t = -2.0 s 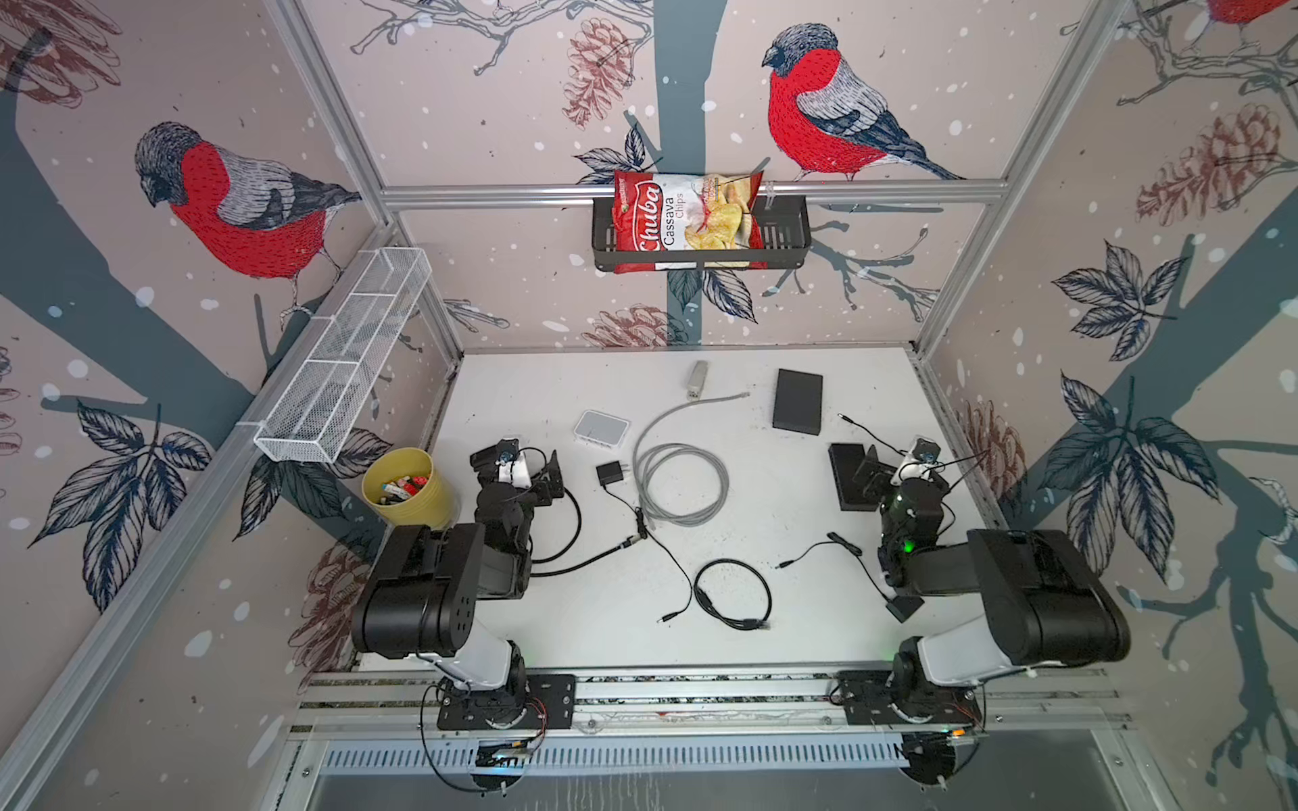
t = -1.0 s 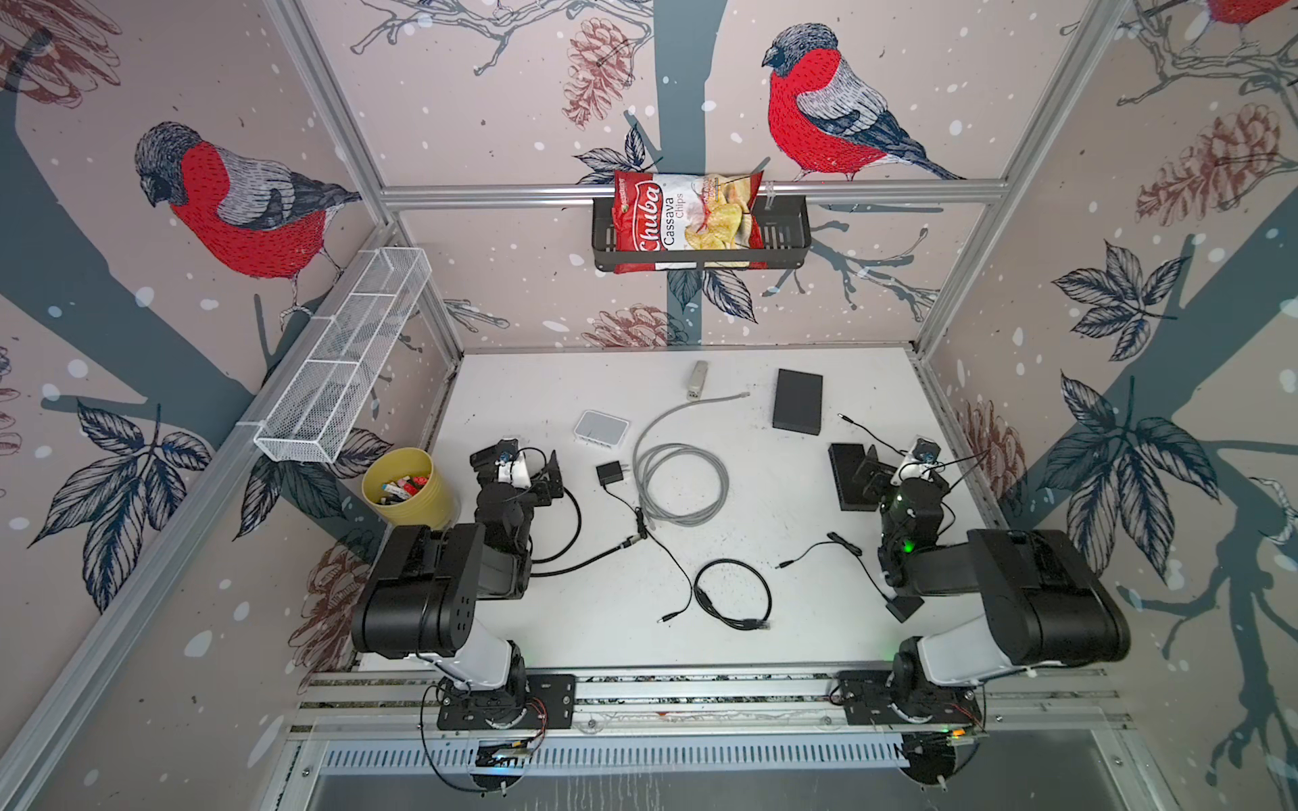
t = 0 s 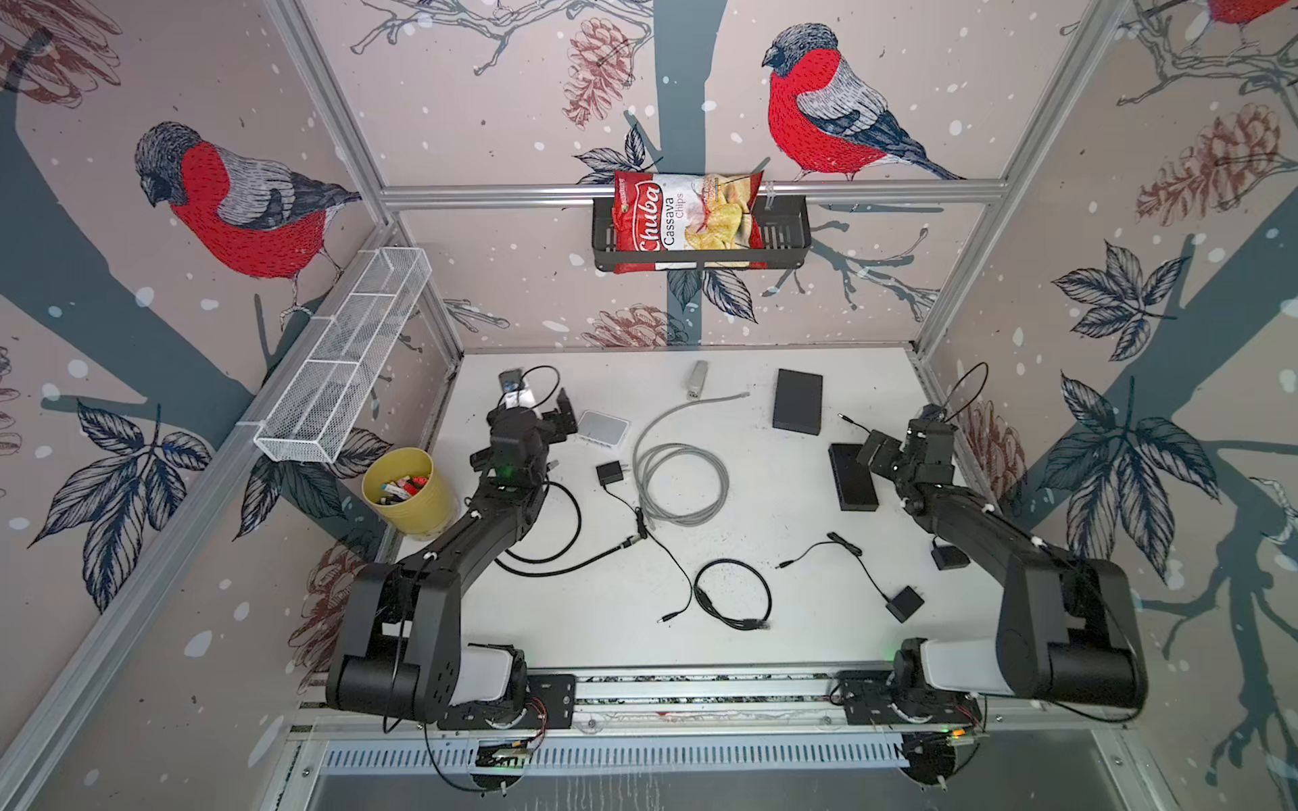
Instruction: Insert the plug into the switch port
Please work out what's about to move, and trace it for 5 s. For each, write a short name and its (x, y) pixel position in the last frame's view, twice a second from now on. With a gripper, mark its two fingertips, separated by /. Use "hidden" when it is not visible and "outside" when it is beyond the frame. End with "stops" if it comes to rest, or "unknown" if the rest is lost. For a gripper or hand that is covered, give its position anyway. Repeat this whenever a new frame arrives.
black rectangular network switch: (854, 476) (834, 473) (813, 469) (796, 466) stops
black power adapter with cable and plug: (860, 570) (860, 570) (860, 570) (860, 570) (860, 570) (860, 569) (858, 566) (853, 563) (835, 548) (821, 539) (814, 535)
robot's left gripper: (511, 402)/(559, 392) (632, 421)/(678, 428) (710, 465)/(743, 480) (711, 471)/(742, 485) (781, 539)/(796, 560) (782, 559)/(792, 576) (783, 559)/(785, 561) (774, 532)/(776, 534) (750, 507)/(751, 509) stops
robot's right gripper: (872, 439)/(918, 460) (847, 457)/(886, 473) (797, 450)/(826, 461) (781, 443)/(801, 454) (827, 443)/(854, 460) (834, 461)/(861, 478) (836, 462)/(863, 478) (812, 476)/(837, 486) (782, 489)/(803, 486) (767, 499)/(778, 483) (761, 515)/(767, 503)

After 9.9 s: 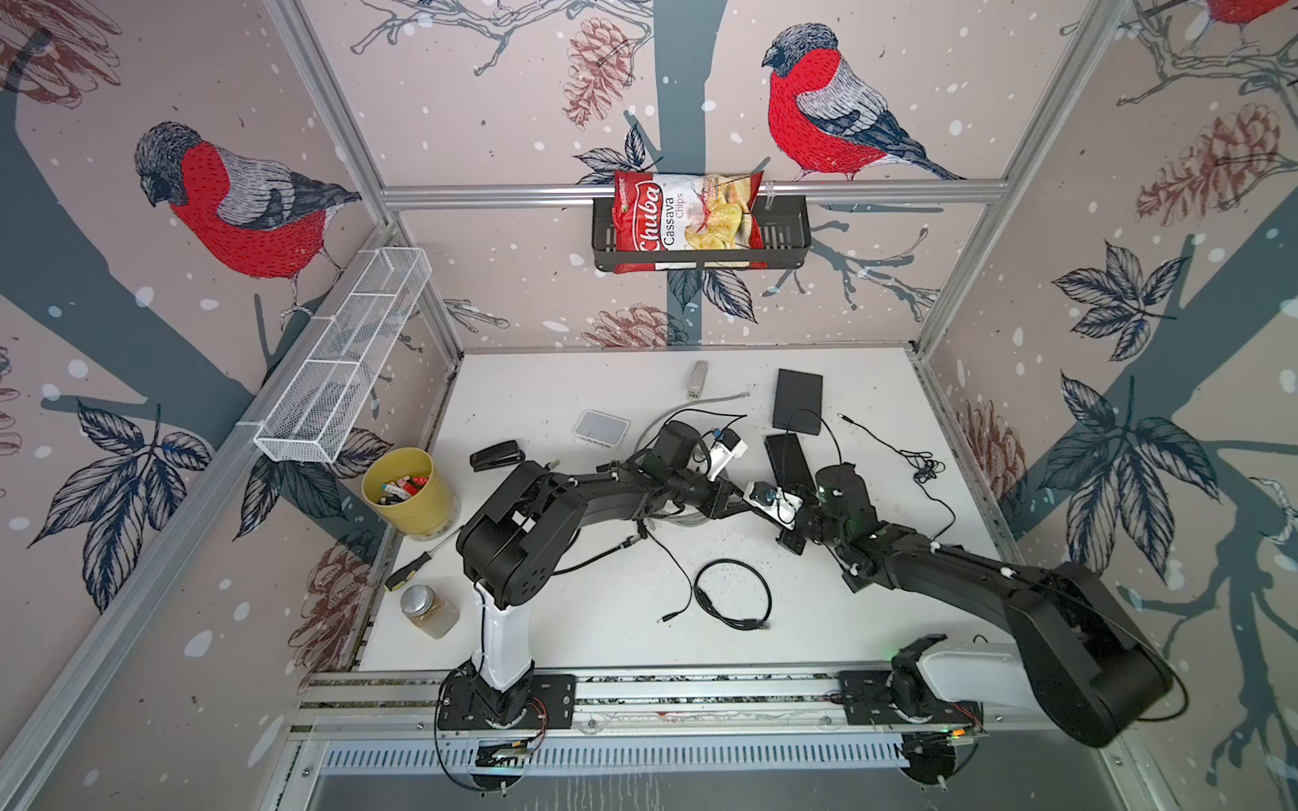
black power adapter with cable and plug: (815, 535) (842, 537) (847, 534) (841, 528) (841, 533) (842, 539) stops
robot's left gripper: (748, 501)/(754, 504) (723, 465)/(741, 471) (758, 468)/(778, 474) (756, 479)/(776, 483) (746, 465)/(767, 469) (728, 407)/(753, 416) (741, 421)/(767, 433) (743, 426)/(767, 440) (744, 434)/(766, 448) stops
robot's right gripper: (754, 510)/(755, 509) (791, 480)/(792, 479) (819, 461)/(820, 461) (791, 465)/(792, 465) (799, 459)/(800, 459) (788, 491)/(789, 491) (781, 521)/(782, 521) (782, 520)/(783, 520) (780, 514)/(781, 514) stops

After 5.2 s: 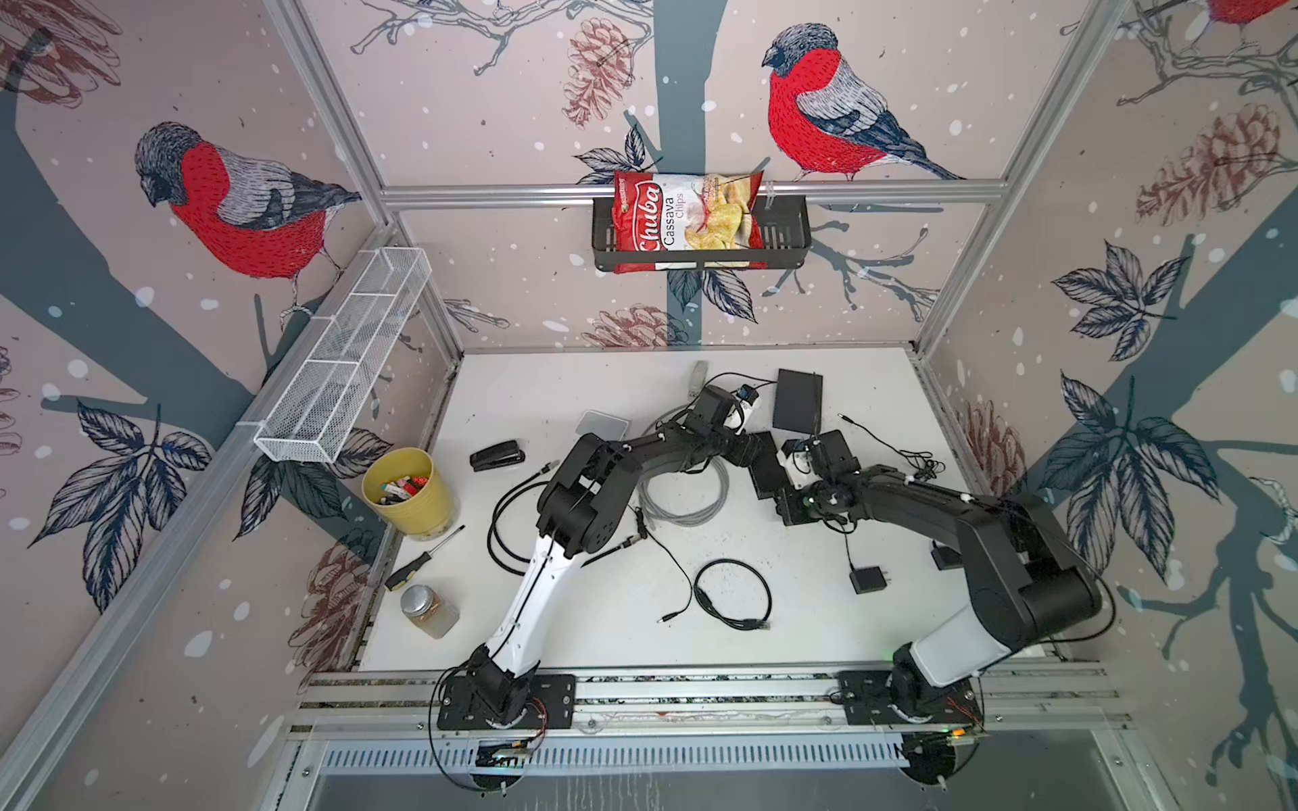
black rectangular network switch: (767, 466) (767, 464) (767, 459) (766, 455) (762, 451) (756, 448) (748, 447) stops
robot's left gripper: (742, 436)/(762, 448) (741, 437)/(761, 448) (741, 434)/(760, 446) (740, 432)/(758, 445) (736, 431)/(753, 443) (731, 430)/(748, 443) (722, 421)/(744, 436) (722, 410)/(744, 424) (736, 421)/(753, 436) stops
robot's right gripper: (778, 510)/(779, 510) (780, 507)/(780, 507) (783, 501)/(784, 501) (784, 496)/(784, 496) (785, 490)/(786, 489) (784, 485)/(786, 484) (773, 484)/(774, 483) stops

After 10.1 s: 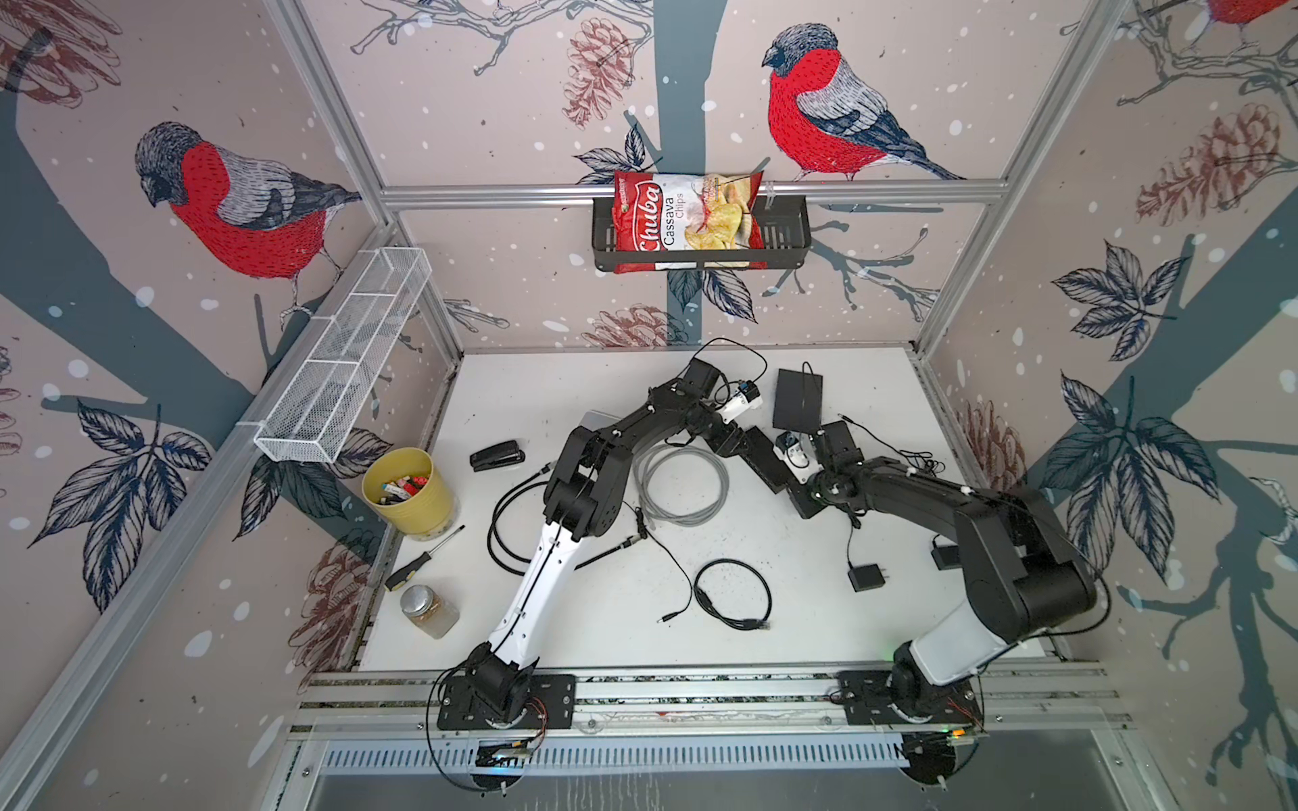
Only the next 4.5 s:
black rectangular network switch: (767, 460) (767, 460) (767, 460) (767, 460) (767, 460) (767, 461) (768, 475) (769, 487) stops
robot's right gripper: (793, 493)/(794, 493) (792, 496)/(793, 495) (792, 493)/(793, 492) (792, 492)/(792, 492) (790, 493)/(791, 492) (790, 494)/(790, 494) (776, 488)/(781, 483) (783, 436)/(793, 430) (807, 469)/(819, 470) (794, 500)/(804, 507)

